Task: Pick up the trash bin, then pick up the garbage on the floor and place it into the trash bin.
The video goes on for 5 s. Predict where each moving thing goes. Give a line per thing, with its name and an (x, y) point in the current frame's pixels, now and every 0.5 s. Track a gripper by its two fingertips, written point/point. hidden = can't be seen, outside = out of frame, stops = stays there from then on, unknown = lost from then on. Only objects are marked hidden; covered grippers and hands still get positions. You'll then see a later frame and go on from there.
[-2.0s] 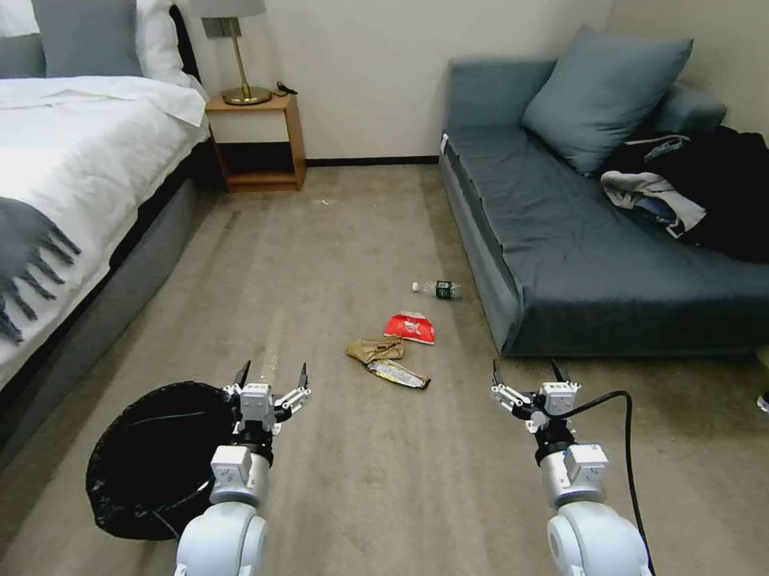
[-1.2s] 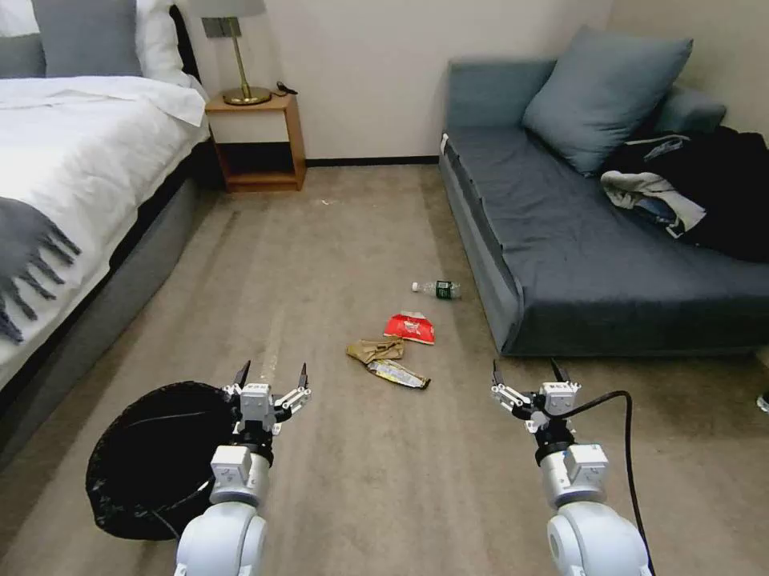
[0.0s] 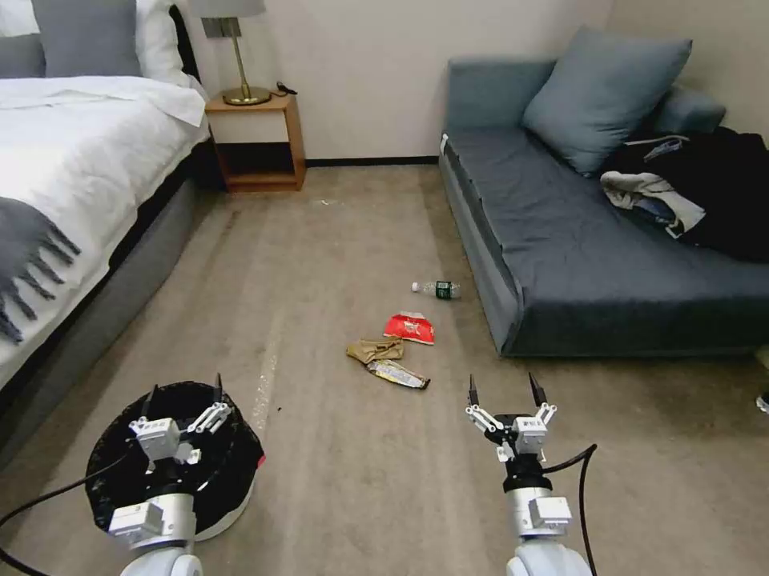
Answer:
trash bin with black liner: (175, 461) (175, 461) (175, 461) (172, 459) (163, 455) (154, 451) (168, 439) (198, 422) (209, 415) stops
silver and yellow wrapper: (398, 373) (398, 373) (398, 373) (398, 373) (398, 373) (398, 373) (398, 373) (398, 373) (397, 386) (396, 408) (399, 427)
crumpled brown paper bag: (375, 350) (375, 350) (375, 350) (375, 350) (375, 350) (375, 350) (375, 350) (375, 350) (374, 363) (371, 383) (373, 399)
red snack packet: (410, 328) (410, 328) (410, 328) (410, 328) (410, 328) (410, 328) (410, 328) (410, 328) (409, 338) (408, 355) (411, 370)
clear plastic bottle with green label: (437, 289) (437, 289) (437, 289) (437, 289) (437, 289) (437, 289) (437, 289) (437, 289) (438, 297) (439, 311) (441, 322)
robot's left gripper: (157, 389)/(217, 377) (80, 478)/(141, 431) (67, 518)/(127, 464) (81, 519)/(125, 477) (101, 501)/(115, 488) (99, 464)/(104, 461) (117, 410)/(122, 409) (150, 389)/(155, 389) stops
robot's right gripper: (530, 376)/(473, 378) (551, 353)/(491, 359) (551, 352)/(491, 358) (550, 352)/(490, 357) (550, 351)/(490, 356) (541, 348)/(484, 349) (536, 349)/(478, 359) (539, 351)/(480, 360) (536, 350)/(478, 360) (531, 349)/(473, 360) (523, 351)/(467, 363)

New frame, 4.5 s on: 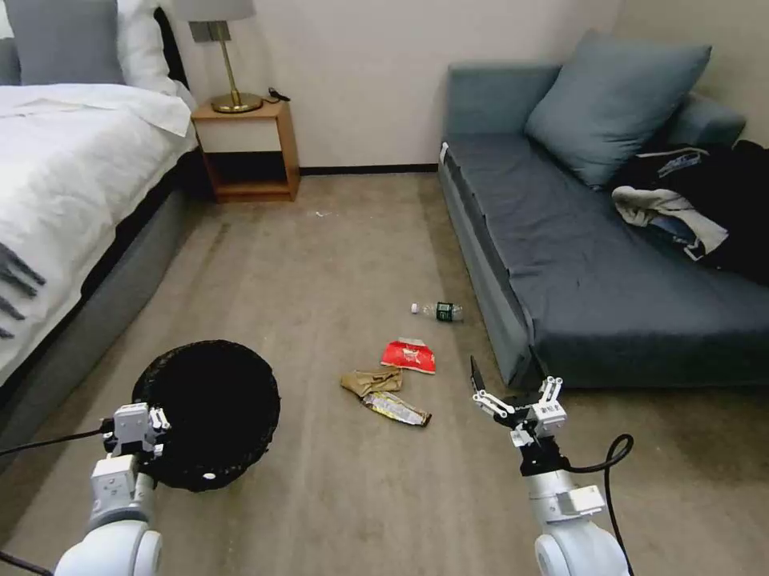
trash bin with black liner: (207, 415) (208, 414) (210, 413) (211, 412) (208, 411) (204, 411) (207, 410) (209, 412) (212, 414) (220, 421) (235, 421)
silver and yellow wrapper: (396, 408) (399, 427) (401, 446) (404, 466) (404, 467) (405, 469) (405, 469) (405, 466) (401, 457) (383, 419) (346, 397)
crumpled brown paper bag: (371, 383) (373, 399) (375, 416) (376, 432) (378, 433) (379, 435) (380, 436) (380, 436) (379, 430) (378, 435) (377, 440)
red snack packet: (408, 355) (411, 370) (414, 386) (417, 401) stops
clear plastic bottle with green label: (439, 311) (441, 322) (444, 334) (447, 346) stops
robot's left gripper: (148, 390)/(153, 390) (150, 391)/(155, 390) (153, 390)/(158, 389) (153, 390)/(158, 389) (150, 390)/(155, 390) (146, 386)/(150, 385) (146, 389)/(150, 389) (149, 391)/(153, 390) (150, 393)/(154, 392) (164, 402)/(169, 401) (182, 397)/(187, 397)
robot's right gripper: (531, 349)/(473, 360) (523, 351)/(467, 363) (520, 352)/(465, 364) (517, 353)/(462, 366) (486, 374)/(444, 401) (430, 443)/(404, 482) (437, 457)/(415, 493) (436, 468)/(425, 484) (430, 469)/(430, 469) (422, 417)/(422, 417) (380, 392)/(380, 392)

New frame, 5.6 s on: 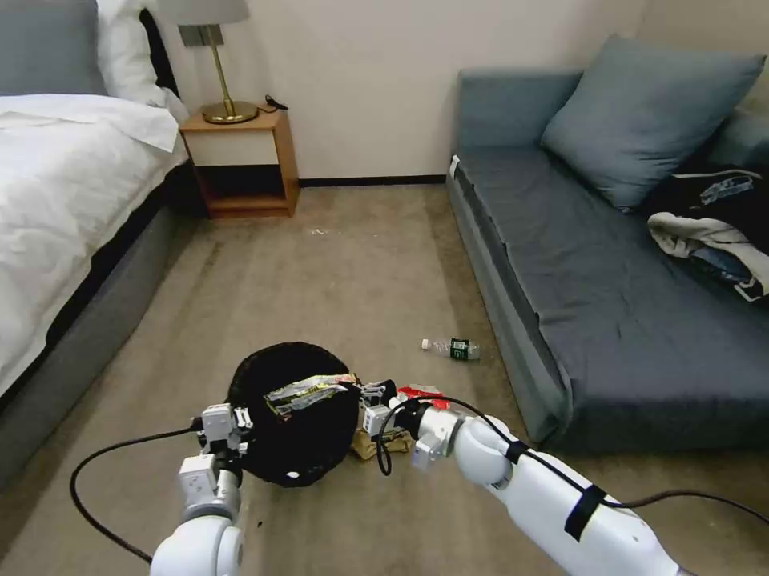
trash bin with black liner: (293, 414) (299, 412) (296, 413) (285, 406) (243, 391) (233, 409) stops
silver and yellow wrapper: (310, 394) (300, 396) (299, 410) hidden hidden hidden hidden hidden hidden hidden hidden
crumpled brown paper bag: (377, 440) (377, 440) (377, 440) (377, 440) (377, 440) (377, 440) (377, 443) (376, 469) (375, 493) stops
red snack packet: (421, 404) (421, 404) (421, 404) (421, 404) (421, 404) (421, 404) (421, 407) (422, 430) (423, 450) stops
clear plastic bottle with green label: (452, 349) (452, 349) (452, 349) (452, 349) (452, 349) (452, 349) (452, 351) (454, 368) (457, 383) stops
robot's left gripper: (240, 390)/(244, 390) (247, 387)/(250, 387) (241, 390)/(245, 389) (215, 380)/(219, 379) (180, 371)/(185, 370) (177, 388)/(181, 387) stops
robot's right gripper: (340, 385)/(340, 385) (332, 375)/(331, 385) (337, 369)/(330, 405) (386, 339)/(359, 386) (446, 376)/(404, 409) (439, 393)/(396, 423) (437, 391)/(395, 422) (435, 390)/(394, 421) (419, 406)/(387, 447) (404, 446)/(394, 496) (398, 463)/(391, 506)

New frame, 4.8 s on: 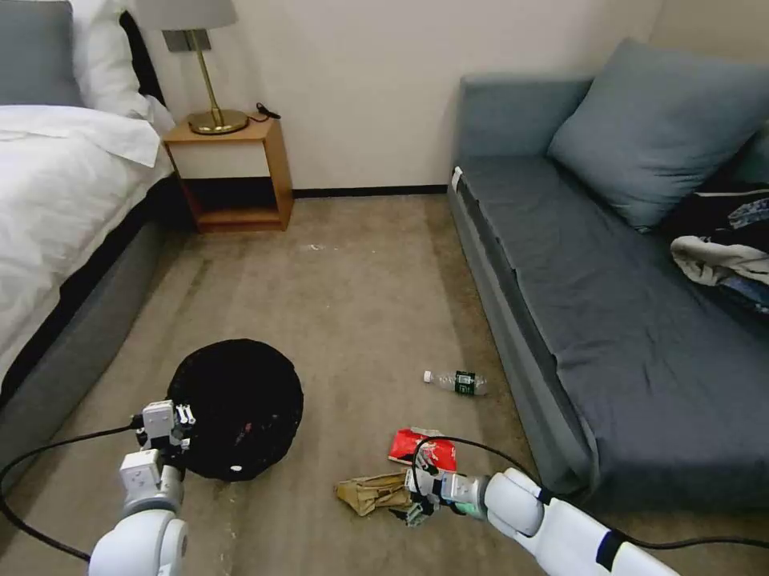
trash bin with black liner: (236, 409) (238, 410) (241, 410) (246, 411) (260, 407) (272, 402) (269, 400) (260, 400) (254, 400) stops
crumpled brown paper bag: (375, 493) (375, 493) (374, 472) (366, 436) (319, 387) (296, 380) (280, 392) (254, 410) (243, 418) stops
robot's left gripper: (178, 389)/(182, 388) (181, 389)/(186, 388) (183, 390)/(187, 390) (189, 390)/(193, 389) (204, 385)/(208, 384) (215, 380)/(219, 379) (217, 382)/(220, 381) (202, 378)/(206, 378) (194, 380)/(198, 379) stops
robot's right gripper: (400, 460)/(391, 510) (395, 474)/(390, 503) (394, 484)/(394, 484) (383, 437)/(383, 437) (339, 388)/(339, 388) (317, 385)/(317, 385) (314, 381)/(302, 402) (384, 387)/(362, 429) (427, 406)/(406, 441) (438, 425)/(425, 450) (432, 436)/(429, 442)

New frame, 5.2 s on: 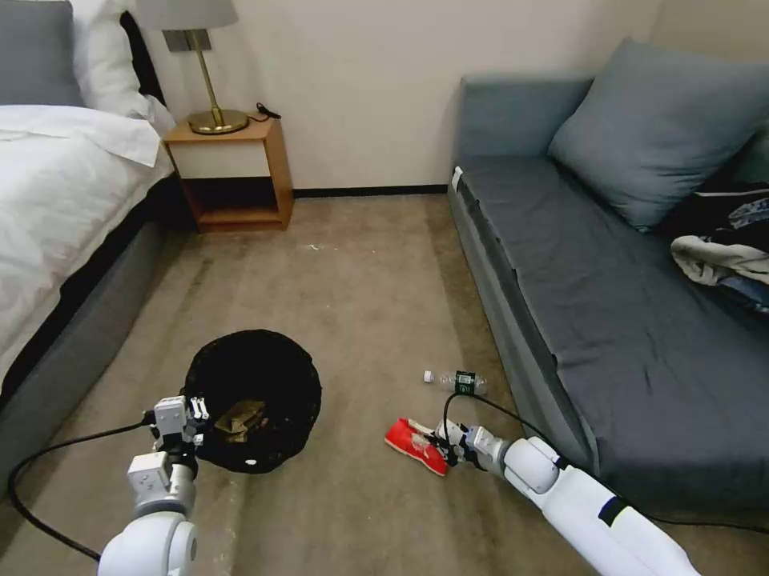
trash bin with black liner: (252, 401) (257, 406) (265, 409) (269, 410) (260, 412) (241, 415) (234, 417) stops
crumpled brown paper bag: (242, 419) (245, 424) (254, 428) (258, 430) (248, 431) (226, 435) (218, 438) (216, 440) (216, 437) stops
red snack packet: (418, 445) (346, 393) (296, 377) (281, 398) (266, 414) (244, 412) (236, 414) stops
clear plastic bottle with green label: (457, 383) (457, 383) (457, 383) (457, 383) (457, 383) (457, 383) (457, 384) (457, 388) (459, 397) (461, 409) (466, 438)
robot's left gripper: (194, 379)/(198, 379) (200, 384)/(204, 384) (211, 387)/(215, 386) (214, 387)/(218, 387) (204, 387)/(208, 386) (180, 392)/(184, 391) (172, 400)/(176, 399) stops
robot's right gripper: (425, 434)/(425, 434) (360, 369)/(360, 369) (307, 378)/(307, 378) (311, 382)/(302, 393) (334, 366)/(306, 400) (419, 394)/(384, 432) (463, 387)/(421, 413) (498, 373)/(449, 384) (487, 367)/(439, 379) stops

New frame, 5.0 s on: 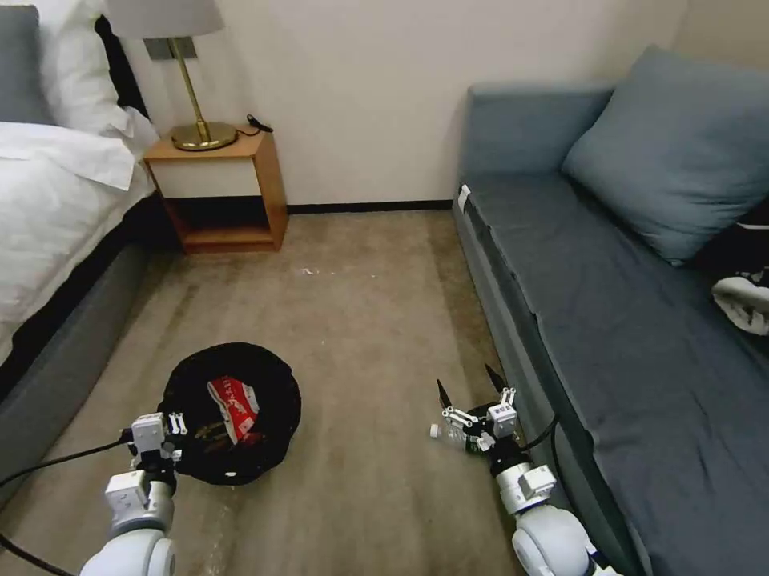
trash bin with black liner: (232, 414) (233, 413) (235, 413) (236, 413) (240, 414) (251, 414) (264, 411) (284, 409) (285, 405) (259, 406) (233, 407)
crumpled brown paper bag: (216, 433) (217, 433) (218, 434) (220, 434) (224, 436) (240, 436) (260, 435) (282, 438) (279, 437) hidden hidden
red snack packet: (234, 409) (237, 408) (236, 409) (238, 410) (242, 411) (256, 410) (275, 407) (298, 399) (302, 395) (279, 399) (256, 403)
clear plastic bottle with green label: (466, 438) (467, 444) (470, 445) (472, 446) (465, 443) (391, 413) (299, 379) (274, 390) (286, 406) (268, 410) (248, 410)
robot's left gripper: (172, 394)/(176, 393) (174, 392)/(178, 392) (173, 393)/(177, 393) (182, 394)/(186, 393) (182, 395)/(186, 394) (191, 397)/(195, 396) (205, 392)/(208, 391) (224, 393)/(227, 392) (226, 390)/(229, 389) (186, 401)/(189, 398) (167, 428)/(174, 418)
robot's right gripper: (486, 368)/(439, 383) (460, 382)/(421, 406) (466, 421)/(447, 457) (474, 428)/(462, 462) (468, 436)/(463, 449) (376, 388)/(370, 399) (293, 369)/(284, 377) (287, 383)/(272, 398) (305, 370)/(268, 408) (412, 289)/(360, 313) (492, 304)/(434, 317)

